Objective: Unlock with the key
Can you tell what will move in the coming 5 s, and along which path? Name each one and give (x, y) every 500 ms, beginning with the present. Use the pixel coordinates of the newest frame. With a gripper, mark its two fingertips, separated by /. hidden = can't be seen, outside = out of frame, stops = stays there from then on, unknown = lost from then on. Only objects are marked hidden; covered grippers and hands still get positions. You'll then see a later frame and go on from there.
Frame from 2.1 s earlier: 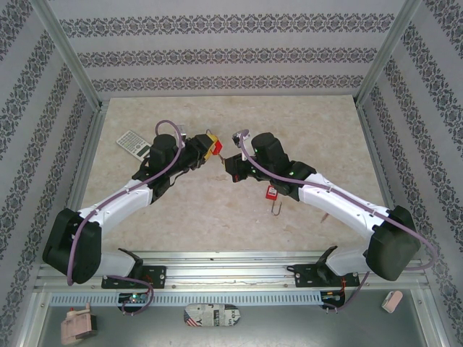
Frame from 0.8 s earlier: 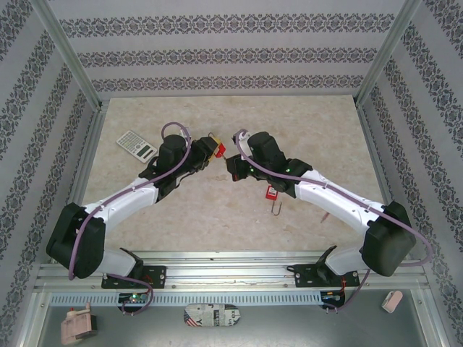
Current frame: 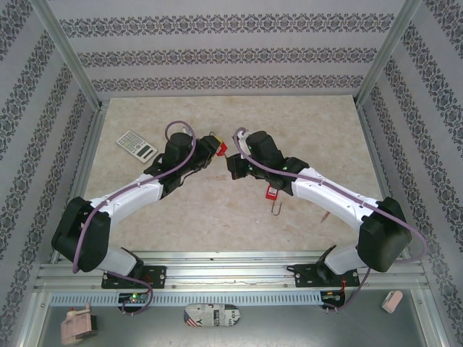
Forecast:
red padlock: (219, 146) (221, 146) (223, 146) (225, 148) (226, 147) stops
robot's left gripper: (217, 148)/(220, 143) (219, 148)/(222, 143) (220, 148)/(224, 144) (222, 150)/(227, 145) (226, 146)/(230, 143) stops
robot's right gripper: (227, 162)/(228, 162) (228, 163)/(228, 163) (230, 164)/(230, 164) (232, 166)/(232, 166) (236, 163)/(236, 163) (235, 163)/(235, 163) (233, 163)/(233, 163) (235, 161)/(236, 161) stops

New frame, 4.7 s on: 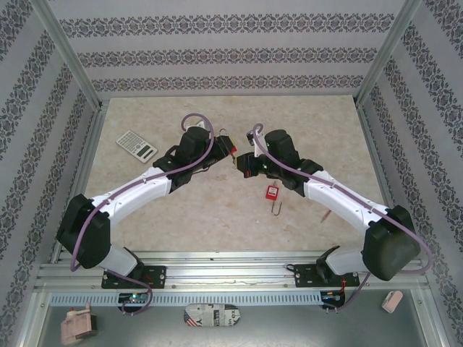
red padlock: (229, 147) (226, 145) (224, 142) (222, 140) (225, 142) (227, 143) (227, 139) (227, 124) (230, 105) (230, 101) (226, 116)
small metal key with ring: (234, 160) (233, 157) (231, 155) (229, 153) (231, 154) (232, 155) (232, 154) (230, 140) (231, 123) (231, 119) (232, 132)
robot's left gripper: (226, 148)/(231, 144) (227, 148)/(232, 145) (224, 145)/(228, 141) (221, 143)/(225, 139) (224, 145)/(228, 140) (226, 146)/(229, 142) (224, 143)/(228, 140) (220, 124)/(222, 122) (235, 121)/(235, 121) (216, 123)/(218, 122) (215, 132)/(223, 125)
robot's right gripper: (236, 160)/(237, 160) (238, 159)/(238, 159) (235, 154)/(236, 154) (230, 152)/(231, 152) (229, 150)/(230, 150) (231, 151)/(234, 151) (231, 150)/(231, 150) (227, 133)/(227, 133) (231, 104)/(231, 104) (237, 113)/(237, 113) (229, 134)/(229, 134)

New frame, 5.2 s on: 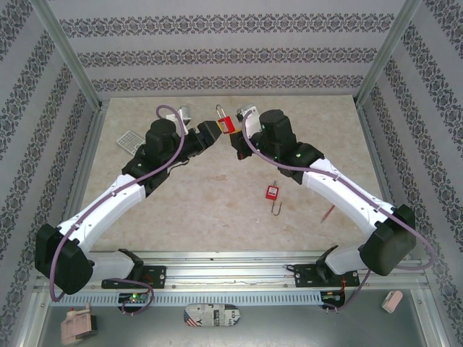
red padlock: (225, 122) (223, 129) (221, 133) (221, 132) (221, 132) (221, 132) (222, 127) (222, 122) (223, 120) (225, 125) (227, 129)
small metal key with ring: (232, 136) hidden hidden (229, 145) (229, 144) (229, 144) (230, 140) (231, 137) (232, 135) (232, 140) (233, 145)
robot's left gripper: (213, 135)/(222, 128) (220, 137)/(228, 130) (221, 137)/(226, 132) (223, 134)/(226, 131) (224, 134)/(227, 131) (224, 134)/(227, 131) (224, 133)/(227, 130) (227, 126)/(228, 125) (228, 121)/(229, 121) (229, 129)/(232, 128) (230, 131)/(233, 131)
robot's right gripper: (230, 135)/(231, 135) (227, 142)/(227, 142) (224, 145)/(227, 144) (227, 140)/(235, 136) (229, 150)/(234, 147) (230, 150)/(231, 149) (230, 148)/(230, 147) (234, 141)/(234, 141) (232, 138)/(234, 137) (229, 141)/(231, 140) (229, 143)/(233, 142)

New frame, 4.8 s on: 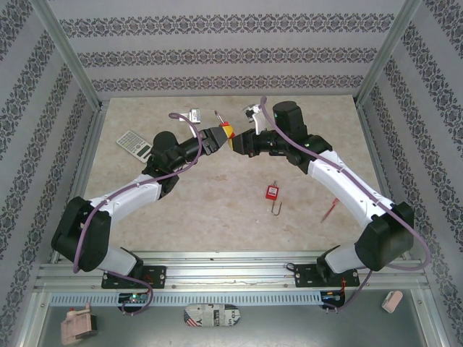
red padlock: (226, 128) (229, 129) (231, 121) (228, 127) (225, 134) (221, 142) (221, 145) (222, 139) (223, 135) stops
robot's left gripper: (229, 130)/(232, 129) (232, 132)/(234, 132) (232, 130)/(233, 130) (228, 132)/(232, 132) (219, 137)/(227, 131) (221, 143)/(226, 138) (222, 145)/(224, 143) (222, 136)/(224, 132) (224, 135)/(226, 130) (225, 138)/(227, 134) (227, 139)/(228, 133)
robot's right gripper: (229, 142)/(232, 141) (233, 144)/(233, 144) (232, 140)/(233, 140) (230, 143)/(231, 143) (229, 150)/(230, 149) (227, 155)/(228, 154) (225, 159)/(233, 153) (236, 154)/(243, 151) (234, 149)/(237, 148) stops

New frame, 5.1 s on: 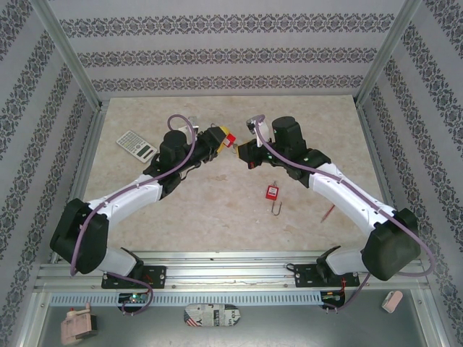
red padlock: (224, 136) (229, 127) (227, 116) (227, 113) (230, 118) (231, 122) (230, 122) (227, 125) (226, 129) (226, 132) (224, 135)
small metal key with ring: (236, 147) (240, 137) (238, 127) (237, 124) (239, 130) (239, 134) (238, 133) (234, 137) (232, 143) (230, 147) (226, 151)
robot's left gripper: (227, 138)/(229, 133) (231, 127)/(232, 123) (230, 115)/(230, 114) (229, 109)/(229, 109) (231, 115)/(233, 115) (233, 123)/(235, 122) (232, 118)/(232, 118) (227, 122)/(230, 121) (225, 131)/(229, 128) (226, 132)/(231, 129) (220, 134)/(227, 133)
robot's right gripper: (235, 149)/(235, 149) (239, 140)/(240, 139) (240, 130)/(240, 129) (239, 124)/(240, 123) (237, 129)/(239, 128) (237, 136)/(238, 135) (237, 132)/(237, 132) (232, 136)/(232, 136) (227, 145)/(230, 143) stops

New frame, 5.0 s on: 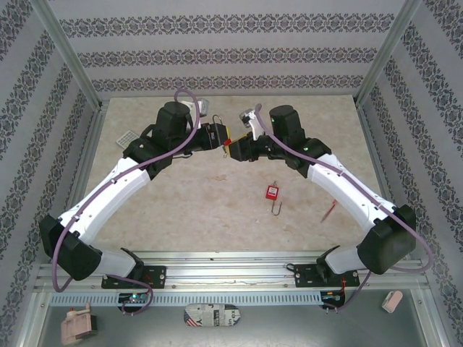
red padlock: (224, 135) (223, 137) (223, 137) (225, 138) (226, 136) (224, 133) (221, 131) (222, 133) (226, 139) (229, 145) (226, 145)
small metal key with ring: (226, 151) (224, 153) (225, 154) (228, 154) (229, 151) hidden hidden hidden hidden (234, 160) hidden
robot's left gripper: (220, 134)/(228, 133) (220, 136)/(227, 135) (221, 136)/(228, 135) (221, 137)/(228, 136) (224, 136)/(230, 134) (223, 136)/(230, 133) (223, 132)/(230, 129) (223, 135)/(229, 131) (221, 144)/(228, 140) (229, 147)/(235, 143) (226, 148)/(232, 144)
robot's right gripper: (227, 148)/(232, 144) (224, 152)/(228, 149) (224, 152)/(224, 152) (225, 151)/(226, 151) (228, 150)/(228, 150) (227, 150)/(227, 149) (227, 144)/(227, 144) (227, 146)/(228, 146) (219, 155)/(219, 154) (207, 164)/(208, 161) (222, 161)/(236, 147)

